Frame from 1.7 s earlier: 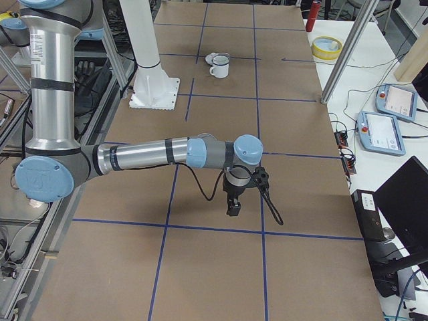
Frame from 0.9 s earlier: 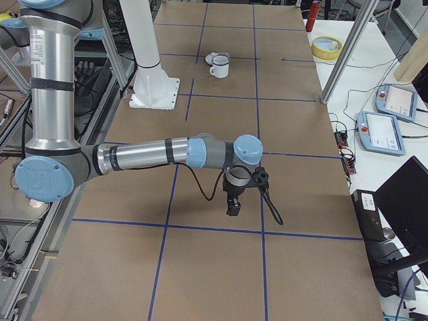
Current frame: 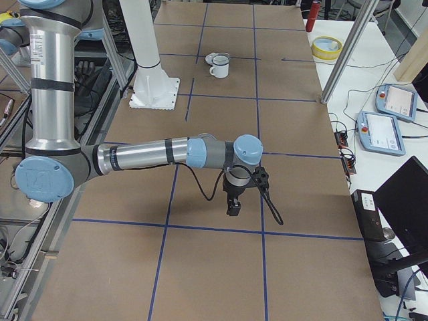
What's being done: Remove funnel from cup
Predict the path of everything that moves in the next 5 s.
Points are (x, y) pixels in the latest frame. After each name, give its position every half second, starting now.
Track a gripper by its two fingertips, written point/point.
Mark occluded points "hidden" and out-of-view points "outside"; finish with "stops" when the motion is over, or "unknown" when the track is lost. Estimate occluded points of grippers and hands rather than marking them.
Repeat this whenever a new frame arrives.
clear funnel: (221, 60) (221, 60) (221, 60) (221, 60) (220, 62) (226, 53) (232, 44) (241, 37) (263, 48) (269, 57) (274, 66)
robot's left gripper: outside (247, 12)/(247, 16) (235, 38)/(239, 42) (224, 57)/(228, 62) (222, 62)/(225, 66) (223, 63)/(223, 63) (225, 45)/(225, 45) (244, 35)/(244, 35) (270, 45)/(270, 45) (278, 58)/(278, 58) (276, 62)/(277, 62)

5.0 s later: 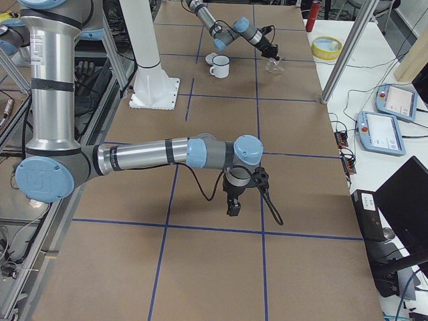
robot's left gripper: (276, 62)/(277, 62) (272, 61)/(280, 57) (257, 47)/(264, 47) (237, 24)/(239, 27) (220, 32)/(220, 38) (216, 46)/(216, 53) (215, 52)/(215, 59) (213, 54)/(213, 60) (212, 55)/(212, 60) (212, 56)/(212, 60) (212, 54)/(212, 56)

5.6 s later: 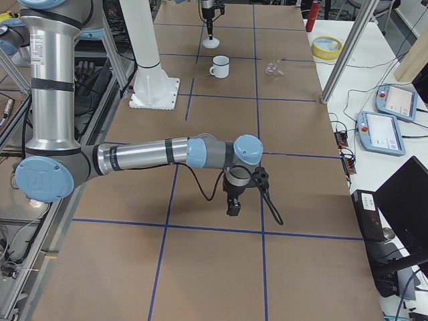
white lid with knob: (211, 43) (216, 48) (221, 53) (221, 54) stops
robot's left gripper: (211, 39)/(210, 41) (215, 43)/(216, 45) (220, 51)/(220, 54) (221, 54)/(221, 57) stops

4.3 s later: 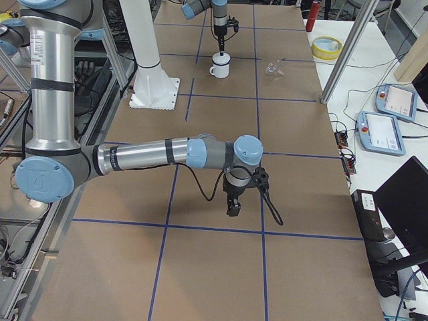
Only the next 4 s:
robot's left gripper: (220, 55)/(220, 58) (219, 55)/(220, 58) (219, 55)/(219, 58) (219, 51)/(219, 59) (229, 38)/(227, 46) (241, 9)/(239, 15) outside outside outside

